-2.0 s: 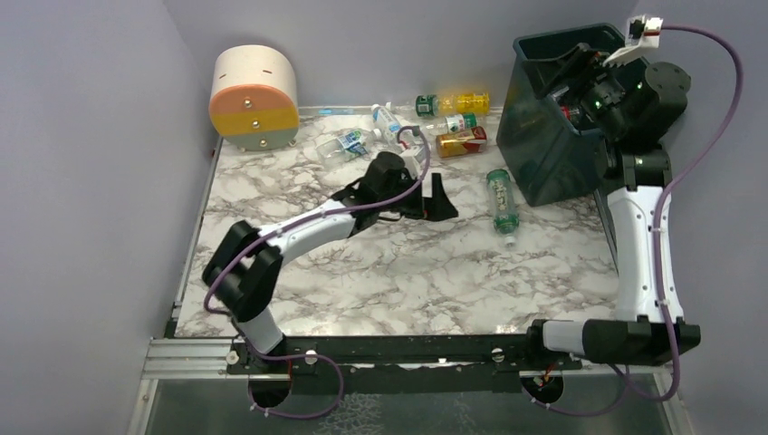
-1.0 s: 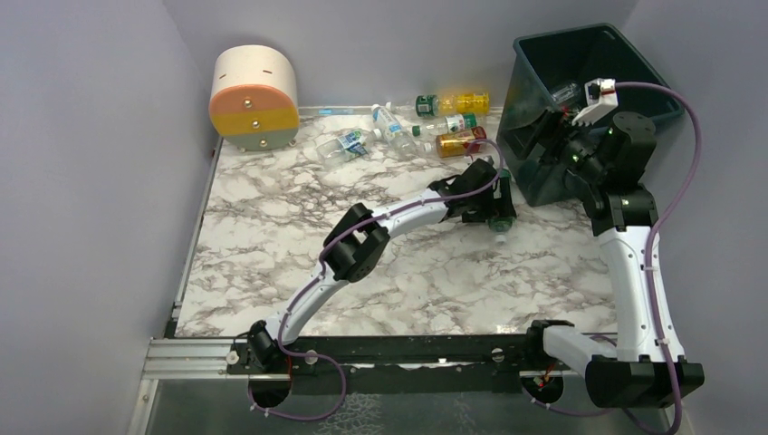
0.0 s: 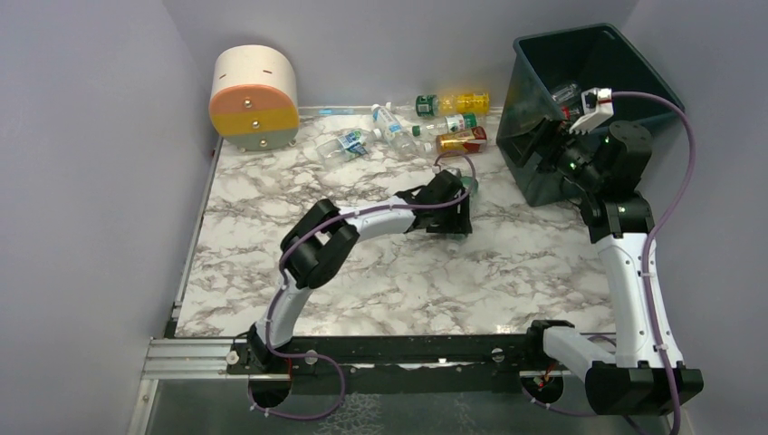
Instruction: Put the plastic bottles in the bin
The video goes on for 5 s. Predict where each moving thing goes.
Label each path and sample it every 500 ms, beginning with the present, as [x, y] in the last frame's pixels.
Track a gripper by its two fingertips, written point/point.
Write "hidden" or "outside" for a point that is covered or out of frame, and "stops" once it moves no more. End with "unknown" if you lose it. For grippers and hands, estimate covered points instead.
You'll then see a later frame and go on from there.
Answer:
green tea bottle with white cap: [461, 204] [425, 209] [401, 195] [402, 193] [402, 194] [402, 196] [401, 196] [402, 178] [421, 132] [489, 69] [545, 50]
left gripper: [466, 196]/[470, 232] [428, 213]/[430, 249] [395, 198]/[406, 233] [395, 197]/[406, 233] [393, 199]/[406, 235] [393, 199]/[408, 237] [393, 198]/[411, 237] [390, 195]/[413, 232] [383, 189]/[410, 225] stops
right gripper: [499, 143]/[521, 167] [485, 156]/[510, 179] [455, 177]/[482, 192] [425, 181]/[452, 193] [402, 181]/[428, 191] [393, 180]/[418, 189] [391, 180]/[415, 189] [393, 162]/[417, 172] [414, 110]/[437, 127] [491, 41]/[506, 67] [560, 17]/[562, 44]

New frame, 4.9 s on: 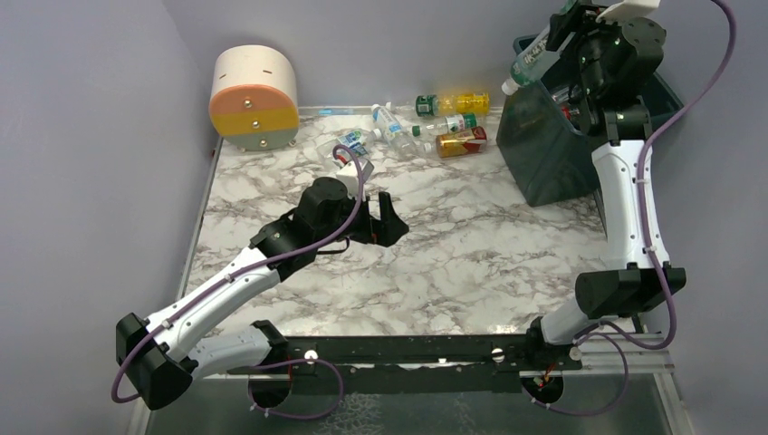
green tea bottle with white cap: [538, 54] [575, 31] [569, 50] [564, 68] [562, 84] hidden hidden [569, 108] [569, 108] hidden hidden
left gripper: [384, 192]/[408, 230] [385, 192]/[409, 230] [385, 193]/[409, 231] [384, 194]/[408, 232] [385, 195]/[408, 232] [394, 193]/[412, 231] [408, 185]/[420, 224] [400, 156]/[411, 195] [383, 136]/[397, 173] [367, 128]/[385, 163] [352, 111]/[365, 141]
right gripper: [553, 19]/[556, 47] [588, 10]/[592, 32] [578, 29]/[586, 52] [568, 49]/[580, 71] [541, 55]/[559, 76] [503, 86]/[518, 106] [450, 174]/[467, 192] [422, 221]/[440, 238] [435, 160]/[450, 181] [476, 96]/[486, 118] [483, 113]/[496, 131]

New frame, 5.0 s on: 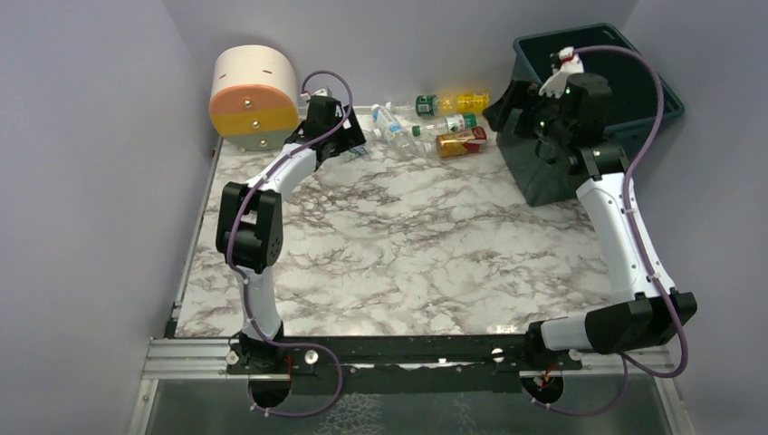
wide clear bottle with blue label: [347, 145] [347, 145] [347, 145] [349, 148] [352, 149] [353, 149] [353, 149] [354, 139] [366, 128] [394, 140] [415, 163]
left gripper: [352, 111]/[365, 141] [358, 90]/[361, 124] [371, 117]/[365, 149] [372, 135]/[356, 162] [373, 138]/[357, 167] [376, 141]/[359, 168] [372, 141]/[358, 168] [367, 134]/[359, 163] [364, 133]/[369, 164] [369, 151]/[390, 185] [390, 173]/[408, 206]
right gripper: [482, 113]/[496, 131] [458, 161]/[480, 177] [454, 169]/[478, 184] [452, 174]/[476, 189] [453, 179]/[478, 193] [454, 181]/[478, 196] [453, 182]/[478, 197] [452, 182]/[477, 197] [450, 176]/[476, 191] [441, 162]/[470, 178] [416, 153]/[446, 167]

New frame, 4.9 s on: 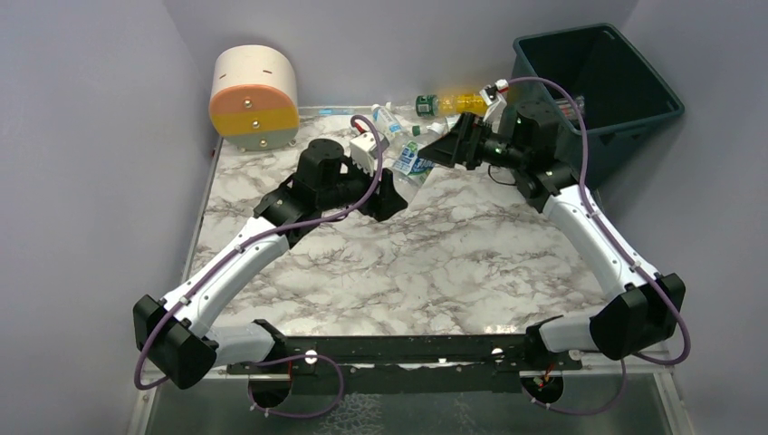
wide clear bottle with blue label: [414, 161] [419, 169] [421, 172] [420, 172] [420, 173] [419, 174] [416, 157] [463, 101] [538, 71] [578, 60] [576, 77]
left gripper: [389, 172]/[407, 205] [395, 176]/[412, 210] [398, 179]/[414, 211] [398, 180]/[413, 211] [404, 183]/[416, 215] [407, 184]/[419, 215] [394, 178]/[411, 206] stops
right gripper: [418, 153]/[448, 167] [411, 154]/[442, 168] [408, 155]/[439, 168] [408, 156]/[438, 168] [408, 159]/[437, 169] [407, 160]/[436, 171] [410, 136]/[437, 150] [465, 77]/[487, 98] [548, 47]/[566, 72] [598, 36]/[606, 63] [599, 46]/[612, 76]

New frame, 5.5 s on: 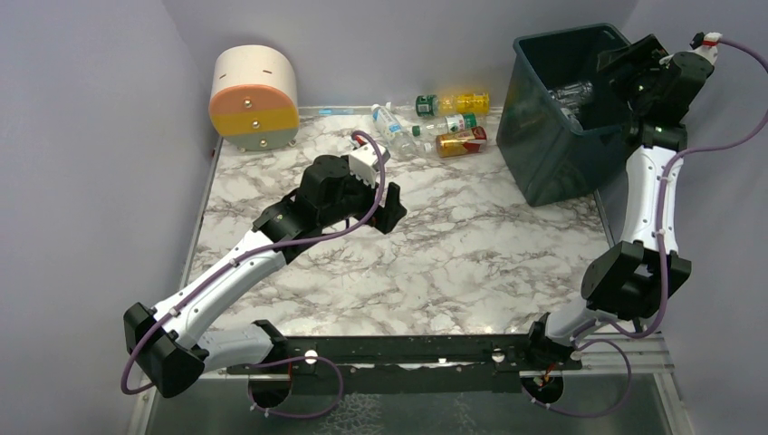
left gripper: [394, 184]/[406, 213] [413, 147]/[419, 182] [410, 109]/[417, 144] [401, 106]/[410, 136] [393, 107]/[404, 132] [390, 109]/[401, 132] [388, 111]/[398, 133] [382, 118]/[393, 147] [389, 100]/[409, 129] [387, 100]/[411, 128] [379, 117]/[399, 148]
right gripper: [598, 58]/[616, 91] [546, 64]/[566, 94] [487, 109]/[513, 136] [477, 135]/[504, 159] [472, 156]/[499, 177] [469, 162]/[497, 182] [467, 165]/[496, 185] [465, 167]/[494, 187] [460, 174]/[489, 191] [457, 175]/[482, 188] [451, 135]/[466, 146]

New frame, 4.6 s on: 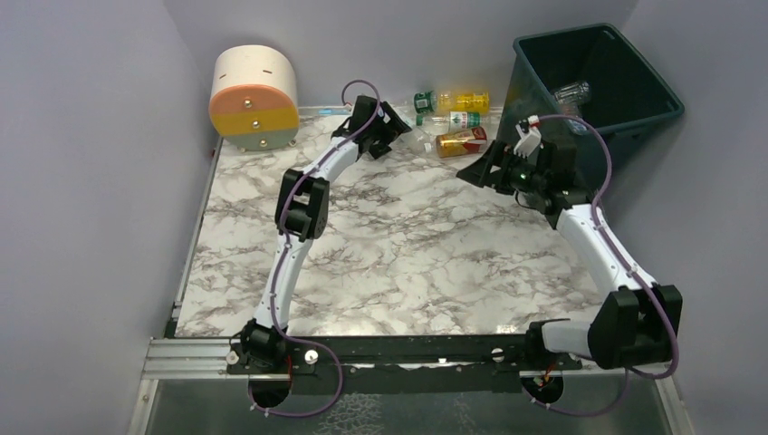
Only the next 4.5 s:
amber bottle with red label: [458, 143] [458, 143] [458, 143] [458, 144] [451, 177] [431, 201] [426, 205] stops
clear bottle with green cap: [454, 121] [454, 121] [454, 121] [455, 124] [457, 153] [446, 182] [449, 186] [457, 184] [458, 186] [454, 191]
clear bottle with dark green label: [419, 103] [419, 103] [419, 103] [416, 102] [416, 103] [416, 103] [416, 103] [414, 104] [405, 117] [392, 138]
left gripper: [385, 102]/[410, 130] [377, 121]/[396, 153] [365, 133]/[384, 168] [365, 132]/[384, 168] [369, 137]/[388, 173] [370, 139]/[390, 175] [366, 141]/[387, 178] [365, 144]/[386, 182] [368, 149]/[389, 187] [372, 155]/[393, 193]
right gripper: [456, 174]/[481, 187] [450, 125]/[462, 136] [432, 79]/[434, 96] [433, 94]/[431, 117] [437, 117]/[432, 142] [430, 85]/[429, 107] [434, 76]/[432, 97] [429, 83]/[430, 102] [418, 101]/[419, 122] [409, 123]/[403, 148]

